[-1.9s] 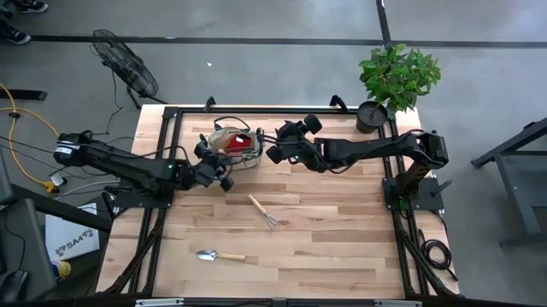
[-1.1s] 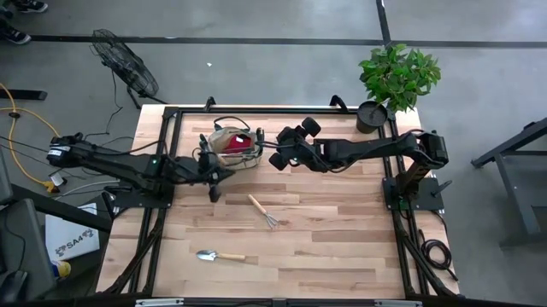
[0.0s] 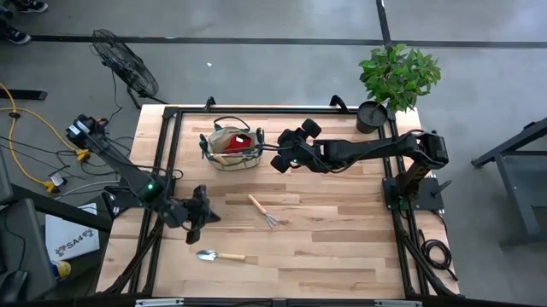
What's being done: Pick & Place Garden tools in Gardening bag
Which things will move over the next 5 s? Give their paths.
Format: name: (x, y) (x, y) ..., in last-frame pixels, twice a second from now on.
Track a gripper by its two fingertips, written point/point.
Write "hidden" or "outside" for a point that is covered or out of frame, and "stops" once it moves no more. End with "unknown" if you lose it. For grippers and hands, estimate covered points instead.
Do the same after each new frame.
hand trowel with wooden handle: (220, 256) (220, 256) (220, 256) (220, 256) (220, 256) (220, 256) (220, 256) (220, 257) hidden (222, 216) (230, 181)
robot's left gripper: (220, 220)/(220, 220) (219, 228)/(219, 228) (219, 235)/(219, 236) (221, 241)/(219, 251) (215, 249)/(212, 260) (219, 252)/(216, 263) (222, 251)/(218, 261) (220, 251)/(219, 253) (227, 229)/(227, 231) (233, 199)/(234, 201) (232, 175)/(234, 177)

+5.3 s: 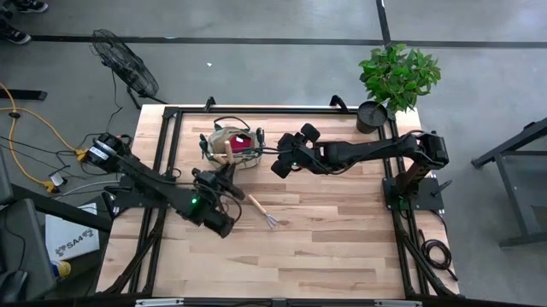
hand trowel with wooden handle: (232, 165) (232, 158) (232, 152) (232, 151) (233, 151) (234, 151) (235, 151) (235, 151) (234, 152) (231, 154) (230, 155)
robot's left gripper: (232, 162)/(234, 163) (230, 150)/(233, 151) (232, 148)/(235, 149) (231, 145)/(234, 145) (232, 145)/(235, 145) (234, 146)/(236, 146) (234, 147)/(237, 148) (232, 149)/(239, 150) (230, 147)/(238, 149) (225, 142)/(234, 144) (223, 140)/(232, 142)

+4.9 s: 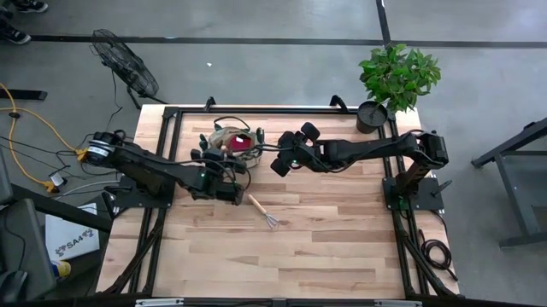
robot's left gripper: (223, 140)/(232, 142) (220, 135)/(229, 136) (214, 130)/(223, 132) (211, 131)/(221, 133) (209, 135)/(217, 139) (206, 142)/(214, 147) (208, 145)/(216, 150) (210, 147)/(218, 151) (215, 151)/(222, 155) stops
robot's right gripper: (278, 146)/(284, 138) (278, 147)/(284, 139) (278, 147)/(284, 140) (273, 161)/(278, 153) (260, 185)/(263, 176) (259, 191)/(263, 182) (266, 195)/(270, 185) (262, 208)/(267, 196) (254, 205)/(259, 193) (251, 205)/(256, 193) (247, 208)/(252, 196)

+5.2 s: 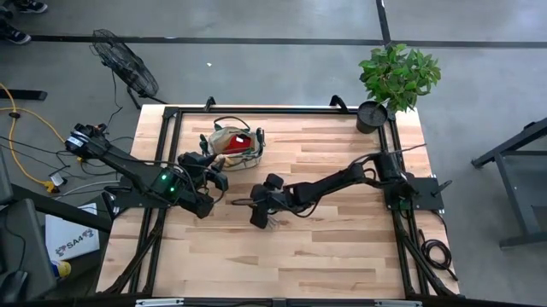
hand rake with wooden handle: (264, 211) (264, 211) (265, 211) (265, 206) (264, 191) (263, 177) (251, 151) (246, 148) (243, 156) (243, 162) (246, 166)
robot's left gripper: (217, 155)/(225, 158) (218, 155)/(225, 159) (218, 156)/(225, 159) (218, 157)/(225, 160) (217, 157)/(225, 161) (211, 160)/(218, 164) (211, 161)/(218, 165) (211, 160)/(219, 165) (218, 159)/(225, 165) (227, 163)/(234, 171) (231, 167)/(237, 175)
robot's right gripper: (248, 206)/(253, 194) (250, 208)/(255, 196) (253, 206)/(257, 197) (257, 205)/(259, 200) (260, 205)/(260, 202) (254, 180)/(254, 176) (237, 150)/(236, 146) (231, 146)/(231, 143) (233, 162)/(232, 158) (234, 167)/(233, 163) (237, 175)/(235, 172)

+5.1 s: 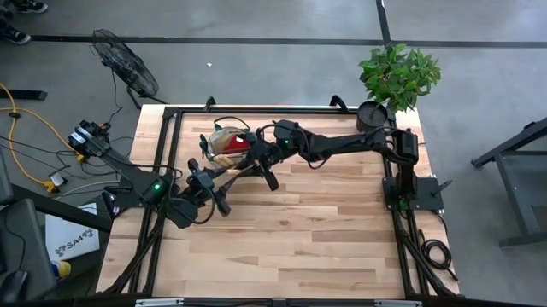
hand rake with wooden handle: (246, 167) (247, 169) (245, 168) (237, 162) (233, 155) (232, 147) (231, 140) stops
robot's left gripper: (231, 167)/(238, 176) (234, 171)/(237, 175) (233, 170)/(236, 173) (229, 164)/(232, 167) (227, 145)/(230, 147) (224, 130)/(226, 133) (222, 130)/(223, 133) (223, 129)/(224, 133) (212, 133)/(213, 136) (215, 138)/(216, 141) (216, 136)/(218, 139)
robot's right gripper: (236, 175)/(235, 172) (237, 176)/(235, 173) (240, 176)/(235, 165) (259, 163)/(255, 150) (288, 160)/(286, 148) (291, 161)/(288, 149) (291, 162)/(288, 149) (288, 160)/(285, 147) (286, 159)/(284, 147) (277, 152)/(276, 140) (276, 151)/(275, 138)

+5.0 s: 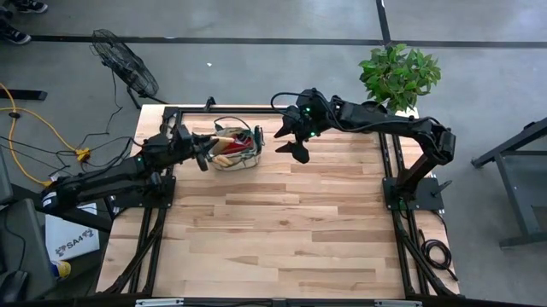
robot's left gripper: (216, 136)/(218, 139) (217, 133)/(219, 135) (223, 138)/(224, 141) (221, 134)/(224, 140) (215, 125)/(222, 133) (208, 131)/(213, 139) (211, 137)/(215, 144) (213, 144)/(218, 152) (211, 144)/(215, 152) (209, 145)/(213, 154) (201, 140)/(204, 151)
robot's right gripper: (276, 151)/(275, 138) (276, 153)/(274, 140) (276, 152)/(275, 139) (277, 152)/(276, 139) (278, 151)/(278, 138) (286, 161)/(288, 149) (308, 164)/(308, 153) (326, 163)/(326, 152) (339, 160)/(340, 150) (344, 159)/(346, 149) (345, 159)/(347, 149)

